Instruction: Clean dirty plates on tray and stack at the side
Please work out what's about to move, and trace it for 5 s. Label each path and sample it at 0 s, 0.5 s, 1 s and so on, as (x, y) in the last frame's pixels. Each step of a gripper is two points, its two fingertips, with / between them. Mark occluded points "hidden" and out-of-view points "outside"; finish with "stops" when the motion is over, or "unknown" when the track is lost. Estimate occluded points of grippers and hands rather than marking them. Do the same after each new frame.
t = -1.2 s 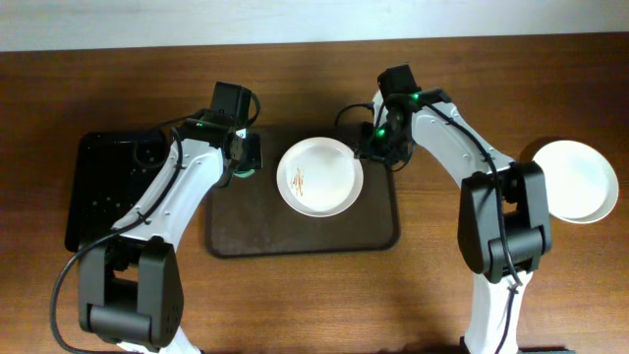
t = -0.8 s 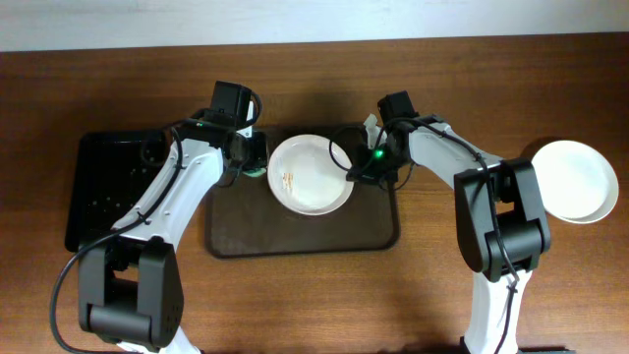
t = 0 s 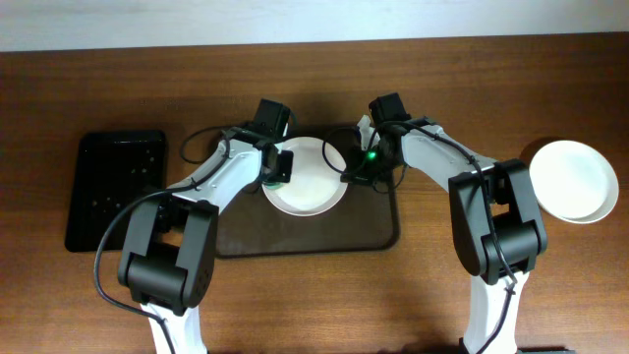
white plate with sauce stain: (305, 176) (304, 177) (304, 177) (304, 177) (310, 182) (328, 186) (345, 156) (349, 148) (375, 143) (468, 129) (589, 172)
green sponge: (274, 178) (283, 168) (273, 173) (277, 174) (267, 167) (207, 152) (170, 158) (134, 191) stops
robot's left gripper: (275, 175)/(275, 175) (308, 172)/(308, 172) (293, 180)/(293, 180) (284, 144)/(284, 144) (274, 152)/(274, 152) (210, 141)/(210, 141) (170, 143)/(170, 143) (129, 187)/(129, 187) (91, 143)/(144, 128) (96, 142)/(149, 128) (96, 142)/(149, 128)
robot's right gripper: (343, 180)/(343, 180) (343, 180)/(343, 180) (343, 181)/(343, 181) (343, 181)/(343, 181) (341, 181)/(342, 181) (375, 186)/(375, 186) (377, 144)/(377, 144) (376, 142)/(376, 142) (369, 149)/(369, 149) (548, 151)/(548, 151) (621, 206)/(622, 206)

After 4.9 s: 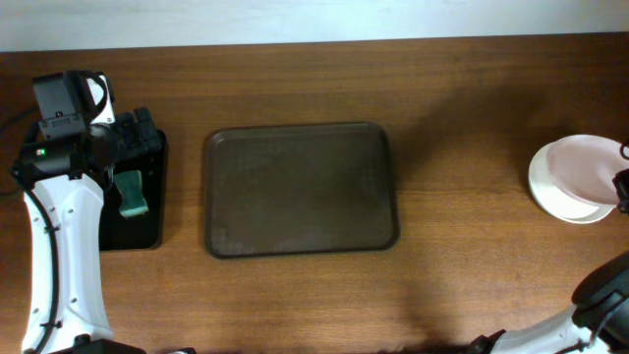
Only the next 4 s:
white plate with sauce stain: (592, 171) (574, 179) stops
robot's left gripper: (96, 142)/(149, 128) (96, 142)/(149, 128) (96, 142)/(149, 128) (96, 142)/(149, 127) (96, 142)/(149, 127) (99, 159)/(162, 149) (155, 226)/(208, 223) stops
robot's right gripper: (627, 203)/(627, 204) (600, 147)/(623, 168) (524, 230)/(607, 224) (432, 215)/(486, 199) (434, 218)/(486, 208) stops

